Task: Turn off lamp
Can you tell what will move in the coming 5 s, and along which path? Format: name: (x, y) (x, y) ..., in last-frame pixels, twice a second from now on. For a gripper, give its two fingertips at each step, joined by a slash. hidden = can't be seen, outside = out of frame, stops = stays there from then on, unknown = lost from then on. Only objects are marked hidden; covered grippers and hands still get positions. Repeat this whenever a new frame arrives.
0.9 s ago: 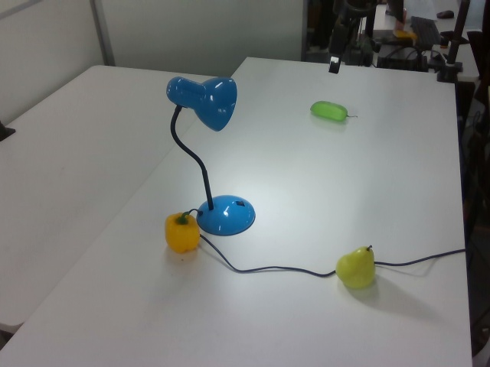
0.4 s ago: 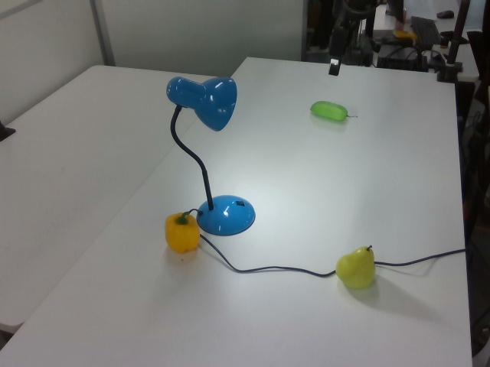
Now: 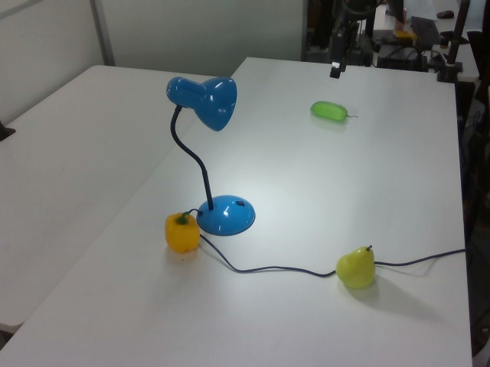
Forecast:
gripper: (341, 71)/(335, 77) (337, 75)/(337, 75) (336, 83)/(336, 83) (331, 108)/(331, 108) (304, 139)/(304, 139) (278, 160)/(278, 160) (257, 181)/(257, 181) (242, 191)/(242, 191) (238, 199)/(238, 199) (239, 202)/(239, 202) (239, 202)/(239, 203)

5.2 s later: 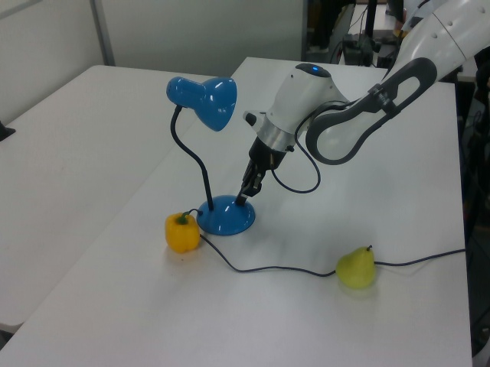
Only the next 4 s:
gripper: (239, 202)/(239, 203) (240, 202)/(240, 202) (247, 202)/(246, 203) (260, 208)/(260, 208) (286, 202)/(286, 205) (319, 166)/(321, 178) (345, 114)/(337, 129) (364, 66)/(351, 77) (360, 50)/(348, 60)

